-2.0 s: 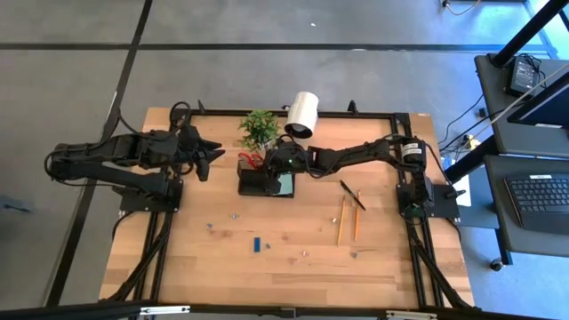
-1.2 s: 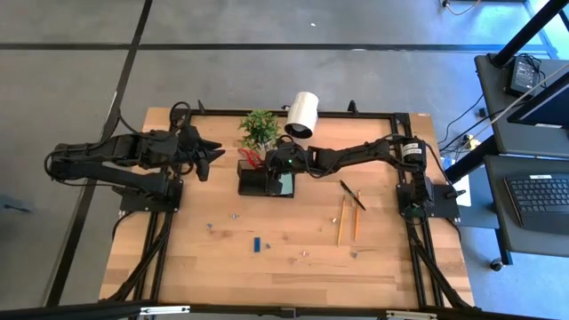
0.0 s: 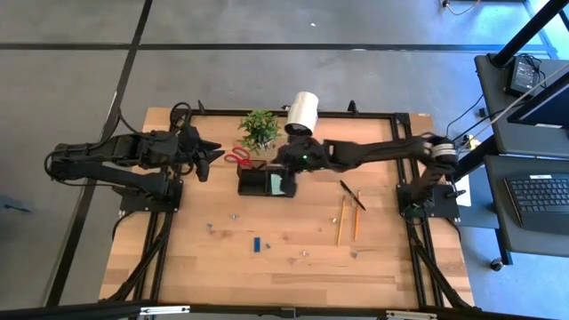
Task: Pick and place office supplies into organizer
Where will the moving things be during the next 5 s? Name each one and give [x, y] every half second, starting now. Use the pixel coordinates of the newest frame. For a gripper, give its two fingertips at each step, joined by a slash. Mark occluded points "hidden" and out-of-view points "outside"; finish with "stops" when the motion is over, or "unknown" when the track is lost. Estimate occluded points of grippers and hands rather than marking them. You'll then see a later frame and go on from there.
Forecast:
black pen: [353, 196] [353, 196] [353, 196] [353, 196] [353, 195] [354, 194] [344, 192] [303, 185] [265, 171] hidden hidden
robot's left gripper: [221, 146]/[224, 151] [222, 146]/[225, 152] [224, 151]/[226, 157] [224, 153]/[226, 158] [224, 153]/[226, 158] [224, 152]/[226, 158] [224, 153]/[226, 158] [224, 153]/[226, 158] [224, 155]/[226, 161] stops
robot's right gripper: [270, 171]/[271, 163] [324, 178]/[332, 168] [334, 183]/[343, 174] [337, 189]/[344, 182] [340, 190]/[345, 185] [342, 188]/[343, 186] [331, 184]/[333, 182] [290, 178]/[290, 175] [247, 158]/[248, 155] [234, 162]/[234, 158] [233, 157]/[234, 154]

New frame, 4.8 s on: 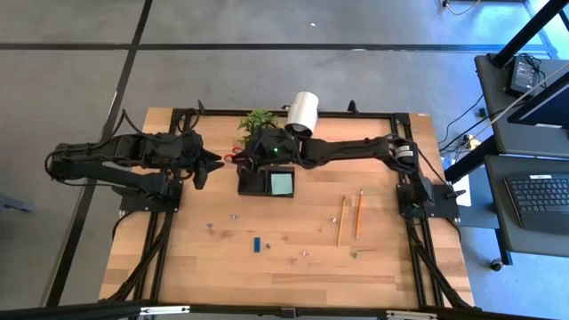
robot's right gripper: [233, 160]/[233, 157] [233, 153]/[234, 150] [236, 150]/[237, 147] [241, 157]/[242, 154] [249, 164]/[250, 161] [250, 166]/[251, 161] [252, 164]/[255, 156] [320, 175]/[326, 168] [337, 187]/[345, 184] [335, 197]/[343, 195] [342, 196]/[350, 195]

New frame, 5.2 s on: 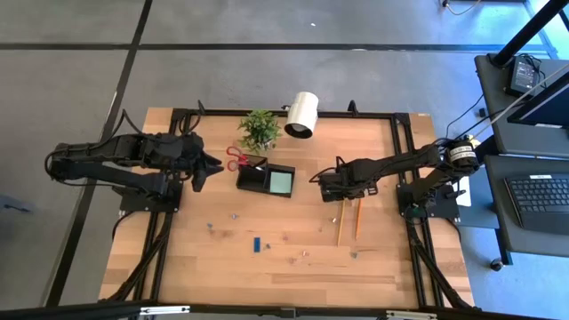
yellow pencil: [341, 220] [341, 220] [341, 220] [341, 220] [341, 220] [347, 221] [347, 220] [341, 213] [312, 188] [281, 162] [260, 159]
robot's right gripper: [341, 196]/[349, 195] [341, 196]/[349, 196] [340, 198]/[348, 198] [339, 201]/[347, 201] [340, 200]/[347, 200] [342, 199]/[344, 199] [343, 199]/[344, 199] [341, 196]/[342, 196] [300, 174]/[301, 173] [286, 128]/[287, 127] [249, 129]/[250, 127]

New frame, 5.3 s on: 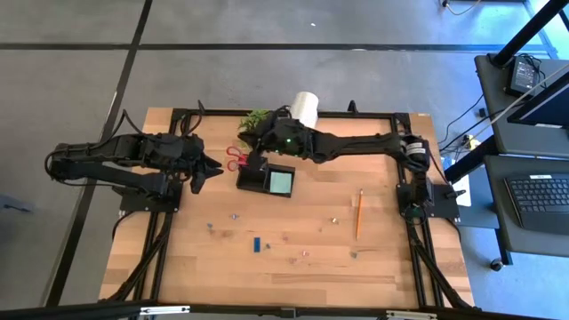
yellow pencil: [247, 157] hidden hidden hidden [250, 168] stops
robot's right gripper: [239, 135]/[239, 134] [239, 150]/[239, 148] [239, 156]/[240, 154] [242, 160]/[245, 153] [275, 162]/[280, 156] [316, 169]/[322, 163] [354, 183]/[362, 182] [356, 193]/[363, 192] [357, 191]/[365, 191] stops

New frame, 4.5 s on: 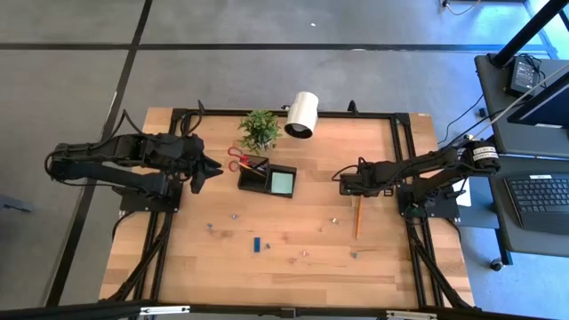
orange pencil: [359, 214] [354, 211] [349, 209] [309, 170] [277, 151] [260, 152] [258, 158] [257, 163] [255, 163] [252, 166] [251, 166]
robot's right gripper: [358, 190]/[363, 191] [360, 191]/[362, 191] [350, 186]/[351, 186] [301, 152]/[302, 151] [276, 120]/[276, 119] [257, 131]/[258, 131] [252, 144]/[252, 143] [252, 151]/[252, 150] [252, 153]/[253, 150] [251, 154]/[254, 149] [251, 161]/[254, 151]

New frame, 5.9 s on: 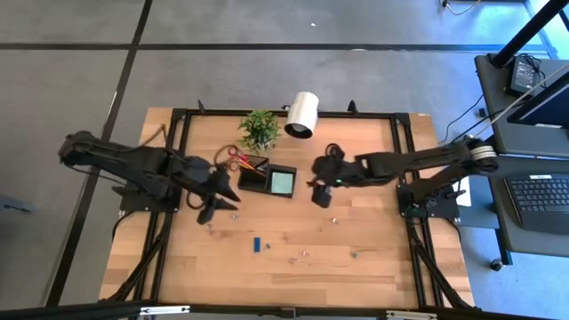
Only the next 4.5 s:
robot's left gripper: [241, 202]/[238, 209] [257, 237]/[255, 244] [271, 253]/[270, 259] [273, 250]/[271, 260] [268, 255]/[269, 263] [251, 240]/[259, 247] [248, 233]/[258, 240] [251, 240]/[261, 248] stops

